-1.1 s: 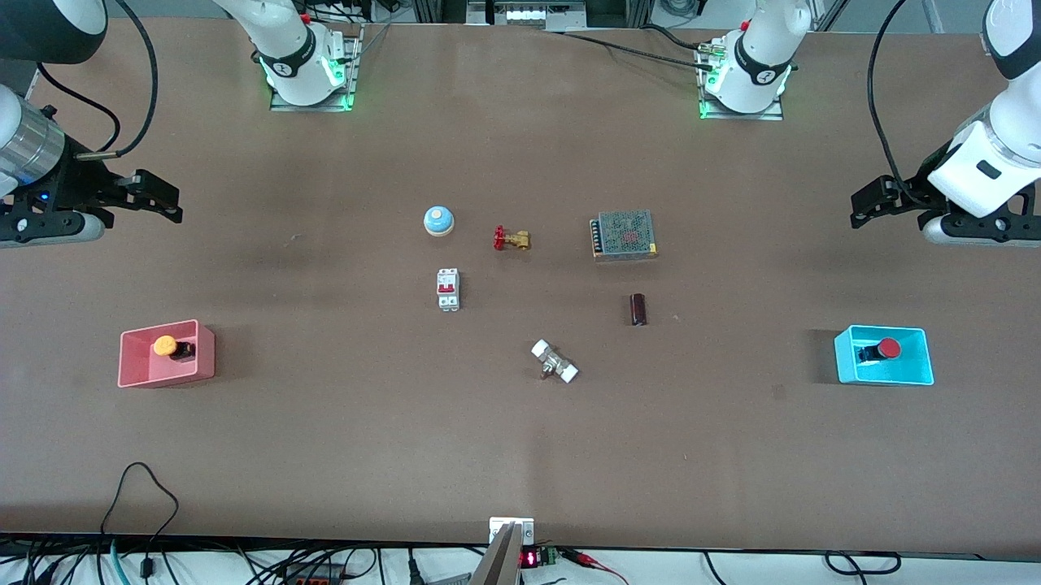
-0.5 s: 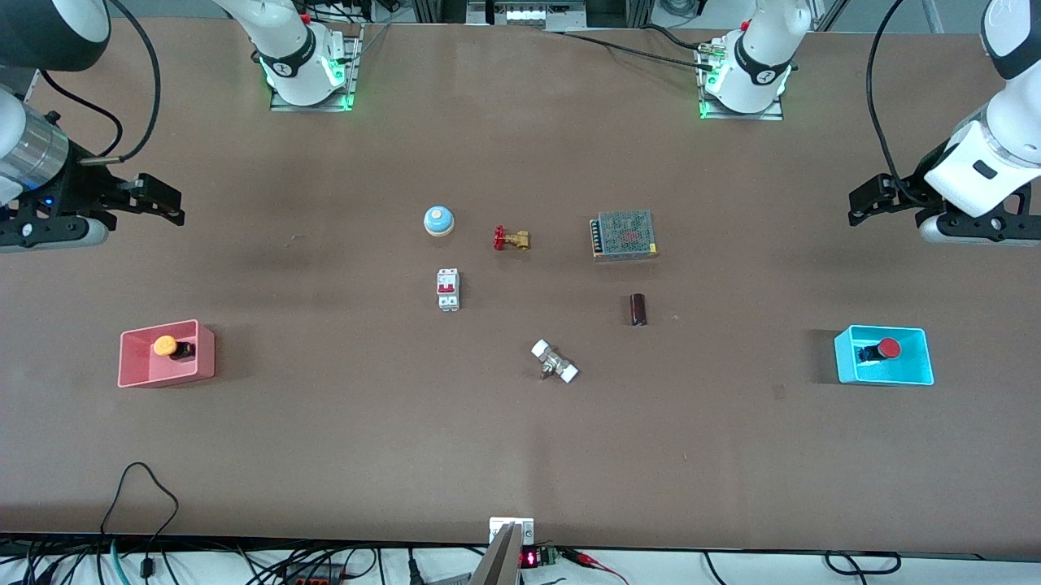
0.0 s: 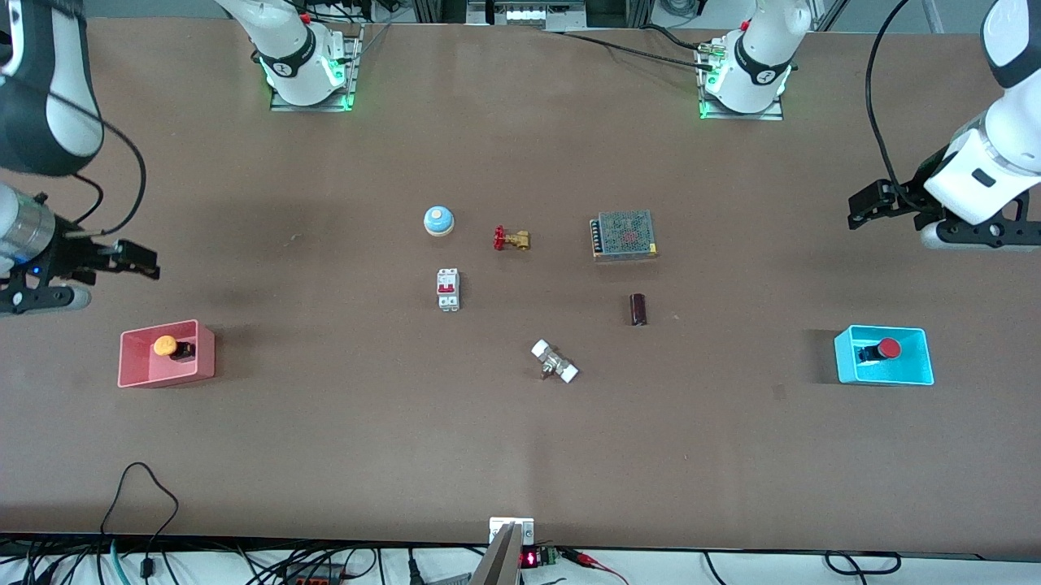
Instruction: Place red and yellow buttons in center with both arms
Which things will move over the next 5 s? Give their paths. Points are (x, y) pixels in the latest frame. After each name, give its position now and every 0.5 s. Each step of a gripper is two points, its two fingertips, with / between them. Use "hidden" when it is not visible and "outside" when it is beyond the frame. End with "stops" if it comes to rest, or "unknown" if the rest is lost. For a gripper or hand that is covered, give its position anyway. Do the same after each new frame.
yellow push button: (172, 348) (172, 348) (172, 348) (172, 348) (172, 348) (172, 348) (172, 348) (172, 348) (172, 348) (168, 346) (179, 321)
red push button: (880, 349) (880, 349) (880, 349) (880, 349) (880, 349) (888, 347) (888, 332) (791, 307) (749, 302) (738, 299) (738, 299)
robot's left gripper: (852, 224)/(913, 225) (888, 277)/(941, 271) (899, 373)/(953, 376) (881, 369)/(929, 371) (863, 353)/(906, 355) (879, 355)/(896, 355) (896, 330)/(915, 330) (775, 308)/(793, 307) (729, 303)/(744, 303) (724, 302)/(752, 302) (753, 302)/(801, 300)
robot's right gripper: (96, 279)/(154, 274) (92, 336)/(147, 330) (115, 358)/(166, 351) (132, 360)/(181, 352) (143, 366)/(191, 352) (134, 365)/(181, 348) (138, 363)/(184, 347) (154, 359)/(183, 349) (164, 357)/(183, 350) (165, 357)/(182, 351) (151, 335)/(170, 328)

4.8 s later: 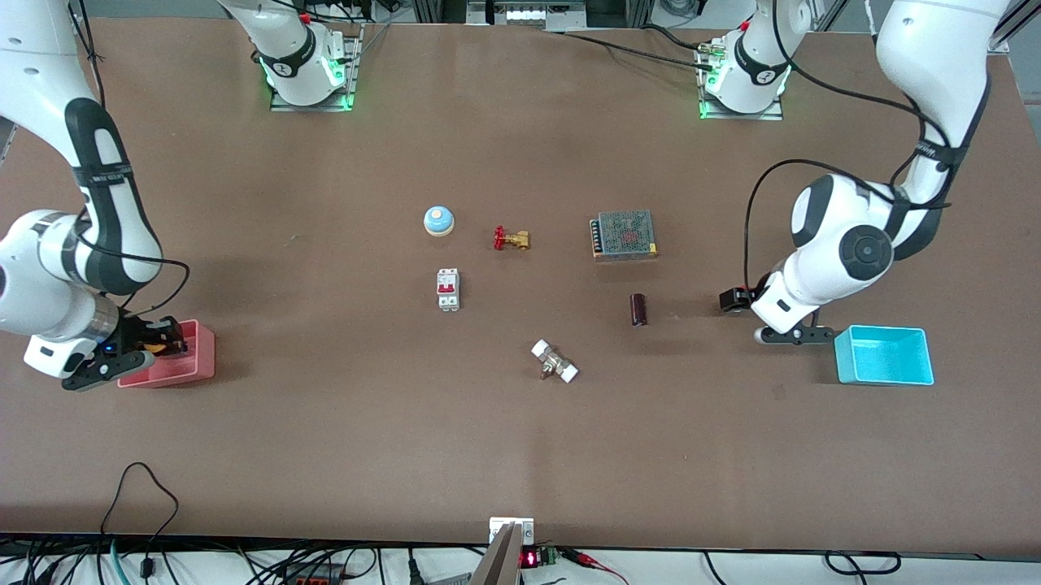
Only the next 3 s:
yellow push button: (164, 345) (195, 296) (305, 307) (351, 313) stops
robot's left gripper: (727, 307)/(768, 306) (787, 292)/(842, 288) (822, 276)/(885, 278) (823, 268)/(887, 275) (853, 239)/(919, 246) stops
robot's right gripper: (158, 352)/(176, 345) (189, 308)/(208, 304) (313, 317)/(331, 315) (349, 320)/(366, 317) (345, 321)/(371, 317) (280, 321)/(327, 317) (134, 255)/(192, 254)

